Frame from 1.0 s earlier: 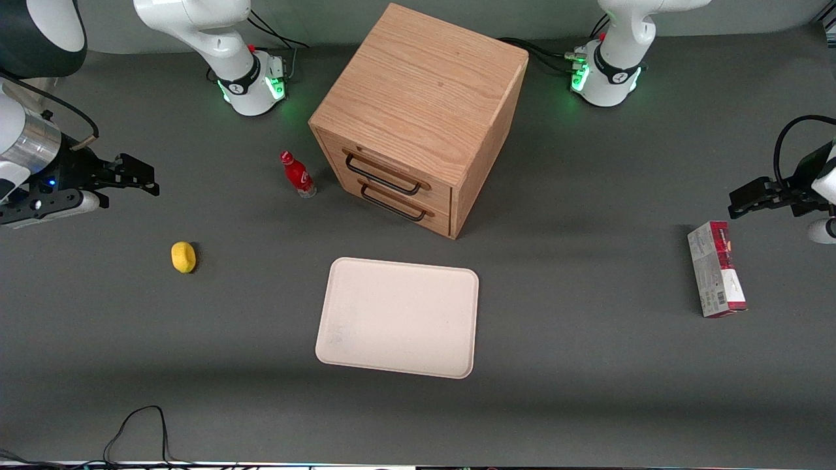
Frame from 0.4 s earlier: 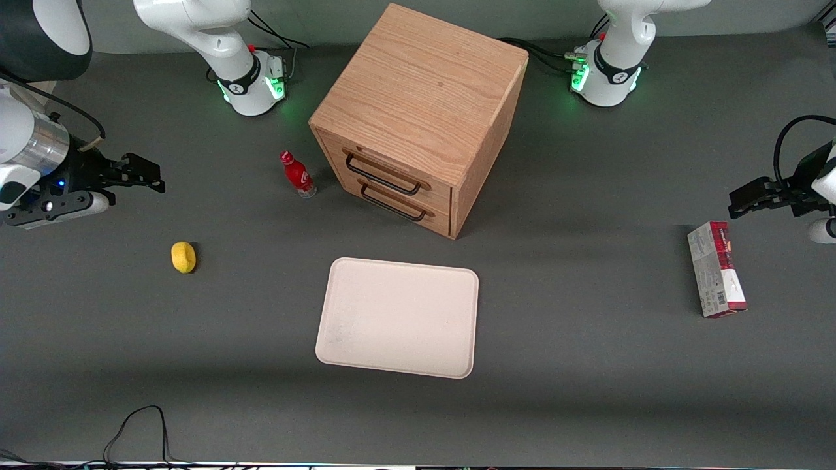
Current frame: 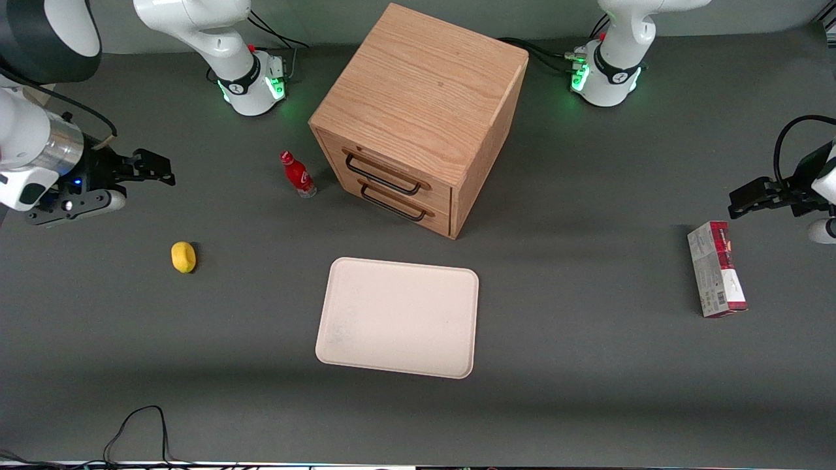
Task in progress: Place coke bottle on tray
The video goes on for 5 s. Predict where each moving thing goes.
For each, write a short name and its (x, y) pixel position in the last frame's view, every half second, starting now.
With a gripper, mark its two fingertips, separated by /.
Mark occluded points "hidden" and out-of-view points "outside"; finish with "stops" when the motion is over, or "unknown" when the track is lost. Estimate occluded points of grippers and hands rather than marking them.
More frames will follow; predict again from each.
red coke bottle: (298, 174) (298, 174) (298, 174) (298, 174) (298, 174) (298, 174) (298, 174) (296, 174) (291, 174) (277, 177) (237, 196)
gripper: (129, 192)/(173, 180) (204, 156)/(250, 150) (225, 130)/(270, 125) (247, 133)/(287, 129) (262, 141)/(298, 137) (268, 153)/(302, 149) (273, 162)/(306, 158) (280, 163)/(302, 161) (286, 163)/(297, 162) (259, 159)/(272, 158) (206, 179)/(222, 178)

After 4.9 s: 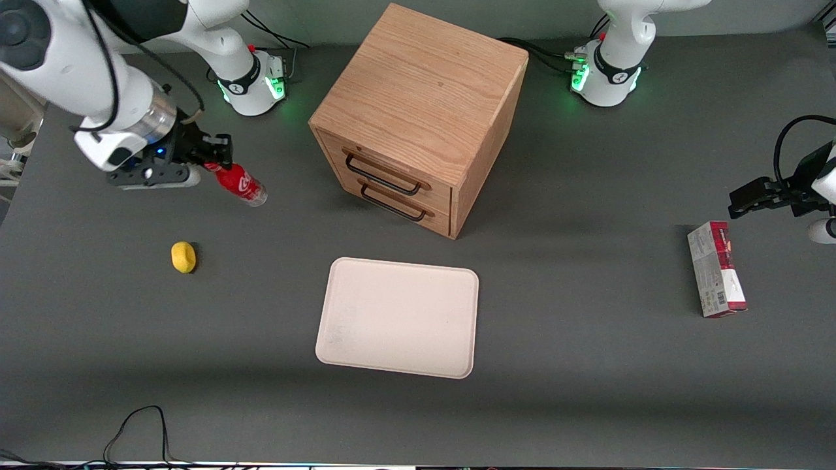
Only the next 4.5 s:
red coke bottle: (239, 183) (232, 227) (287, 287) (313, 317) (327, 331) stops
gripper: (213, 167)/(229, 166) (205, 216)/(222, 216) (267, 280)/(282, 282) (304, 321)/(317, 324) (308, 322)/(321, 326) (307, 325)/(329, 330) (298, 323)/(335, 333) (291, 316)/(330, 325) (240, 273)/(283, 274) (202, 222)/(245, 216)

